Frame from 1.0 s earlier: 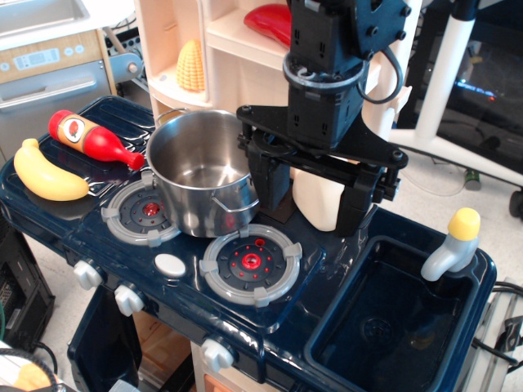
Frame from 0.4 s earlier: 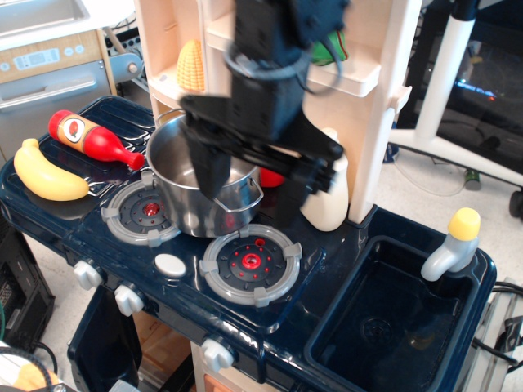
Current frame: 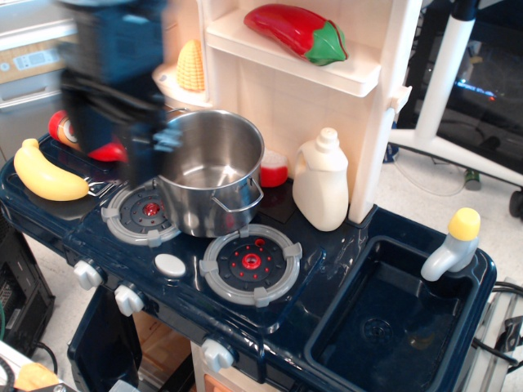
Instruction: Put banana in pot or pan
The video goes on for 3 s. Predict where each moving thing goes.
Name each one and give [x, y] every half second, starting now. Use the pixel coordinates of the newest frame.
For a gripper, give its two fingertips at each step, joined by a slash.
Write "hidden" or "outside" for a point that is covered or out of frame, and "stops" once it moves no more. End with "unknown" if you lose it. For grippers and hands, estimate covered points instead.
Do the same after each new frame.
yellow toy banana: [47, 176] [47, 176] [47, 176] [47, 176] [47, 176] [50, 159] [56, 131]
black robot gripper: [92, 153]/[138, 185] [57, 126]/[54, 163] [47, 96]/[21, 136] [47, 123]/[4, 152] [65, 158]/[6, 183] [62, 145]/[14, 171] [59, 117]/[28, 141]

